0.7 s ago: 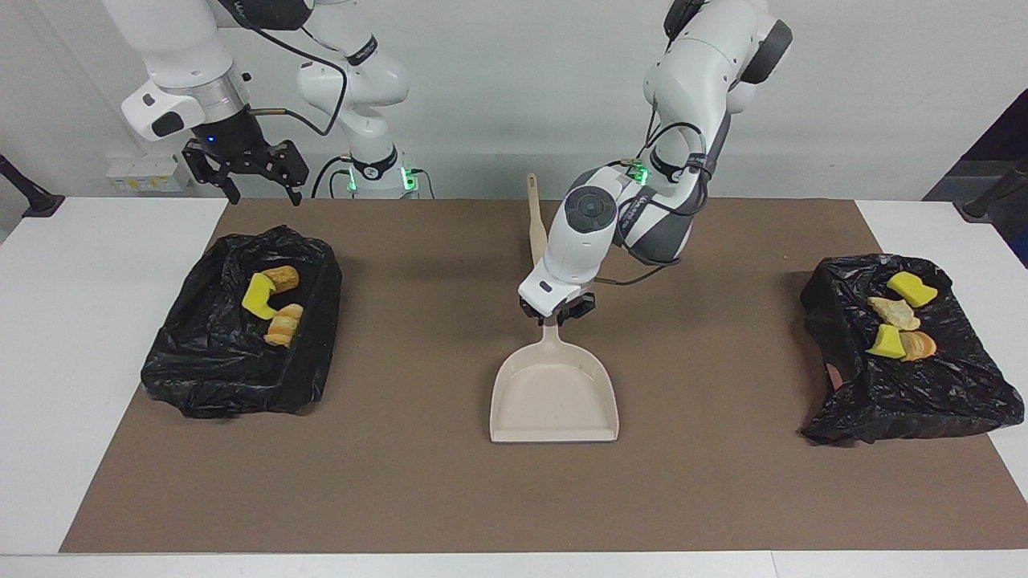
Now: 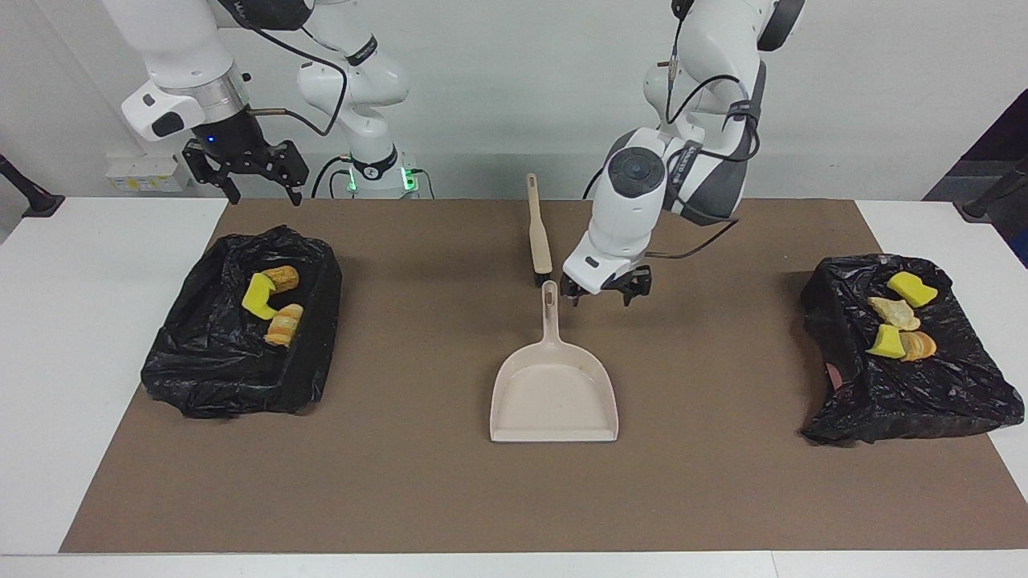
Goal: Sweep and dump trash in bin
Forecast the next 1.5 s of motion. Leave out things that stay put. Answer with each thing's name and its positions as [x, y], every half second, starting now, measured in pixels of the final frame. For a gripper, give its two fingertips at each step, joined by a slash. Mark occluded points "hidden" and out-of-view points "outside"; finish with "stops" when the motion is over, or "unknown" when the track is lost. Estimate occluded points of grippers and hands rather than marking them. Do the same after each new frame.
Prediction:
robot's left gripper: [635, 280]/[685, 281] [742, 221]/[799, 226] [790, 169]/[850, 176] [798, 176]/[859, 183]

